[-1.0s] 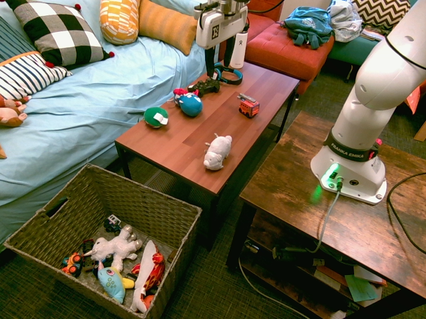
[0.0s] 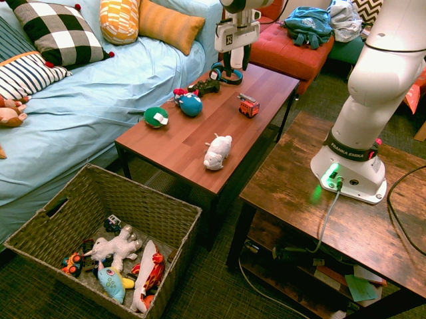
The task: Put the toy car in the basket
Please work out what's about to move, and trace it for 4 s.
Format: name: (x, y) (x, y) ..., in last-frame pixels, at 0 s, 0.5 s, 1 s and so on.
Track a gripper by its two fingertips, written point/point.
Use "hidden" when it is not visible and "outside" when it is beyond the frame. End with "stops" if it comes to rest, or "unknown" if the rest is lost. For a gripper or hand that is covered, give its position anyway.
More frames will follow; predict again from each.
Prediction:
orange toy fire truck: (248, 106) (248, 106) (248, 106) (248, 106) (246, 102) (244, 97) (241, 91) (193, 127) (144, 163)
robot gripper: (228, 77)/(244, 70) (246, 90)/(259, 85) (245, 102)/(257, 97) (241, 108)/(253, 101) (239, 105)/(249, 98) (237, 98)/(246, 92) (236, 92)/(242, 86) (186, 130)/(194, 120) (136, 168)/(146, 154)

